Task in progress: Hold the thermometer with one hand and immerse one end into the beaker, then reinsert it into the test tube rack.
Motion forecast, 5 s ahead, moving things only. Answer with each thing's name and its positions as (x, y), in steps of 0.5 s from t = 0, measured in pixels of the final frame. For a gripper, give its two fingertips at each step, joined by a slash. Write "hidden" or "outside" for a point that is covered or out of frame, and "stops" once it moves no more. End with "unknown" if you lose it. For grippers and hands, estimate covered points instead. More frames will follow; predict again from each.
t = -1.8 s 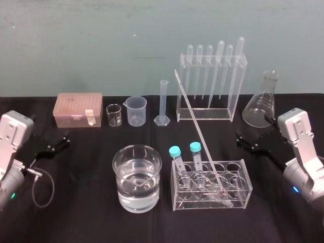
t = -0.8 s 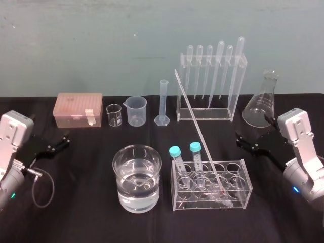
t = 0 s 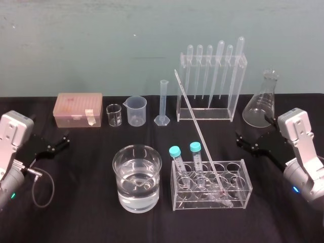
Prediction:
glass thermometer with red bulb: (200, 133) (200, 133) (200, 133) (200, 133) (200, 133) (200, 133) (200, 133) (200, 132) (201, 126) (207, 116) (218, 93)
robot's right gripper: (233, 130)/(260, 115) (232, 119)/(259, 106) (198, 93)/(219, 79) (171, 101)/(189, 86) (163, 107)/(181, 91) (164, 107)/(181, 91) (168, 102)/(177, 94) (174, 99)/(175, 98) (175, 94)/(176, 93) (189, 83)/(191, 81) (206, 70)/(208, 68)

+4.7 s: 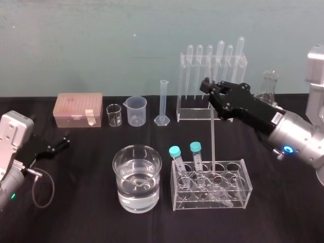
glass thermometer with red bulb: (212, 114) (222, 79) (206, 42) (149, 62) (131, 100) (129, 127) (129, 134) (131, 136) (132, 138) stops
robot's right gripper: (197, 82)/(199, 81) (211, 49)/(213, 48) outside (125, 13)/(126, 12) (109, 69)/(110, 67) (109, 97)/(110, 95) (109, 103)/(109, 101) (109, 105)/(110, 103) (110, 107)/(111, 105) (110, 109)/(111, 107) (110, 111)/(110, 108)

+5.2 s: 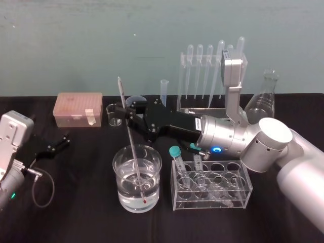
glass thermometer with red bulb: (132, 140) (132, 140) (132, 140) (132, 140) (132, 141) (132, 141) (133, 141) (133, 141) (134, 115) (157, 50) (209, 29)
robot's right gripper: (110, 110)/(110, 108) (110, 110)/(110, 108) (110, 111)/(111, 109) (110, 111)/(111, 109) (110, 111)/(111, 109) (110, 111)/(111, 109) (110, 112)/(111, 110) (111, 111)/(111, 109) (112, 99)/(112, 97) outside outside

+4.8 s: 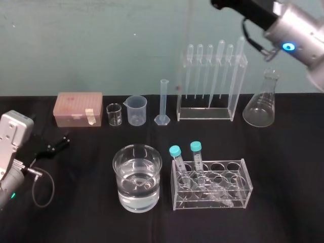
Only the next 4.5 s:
glass thermometer with red bulb: (189, 9) (239, 59) (244, 82) (233, 95) (224, 109) (218, 120) (215, 127) (212, 128) (201, 132) (199, 133)
robot's right gripper: outside (233, 11)/(234, 10) (233, 45)/(235, 44) (220, 61)/(221, 60) (211, 75)/(212, 74) (204, 88)/(205, 87) (200, 96)/(201, 95) (199, 96)/(201, 94) (193, 99)/(202, 88) (199, 92)/(218, 76)

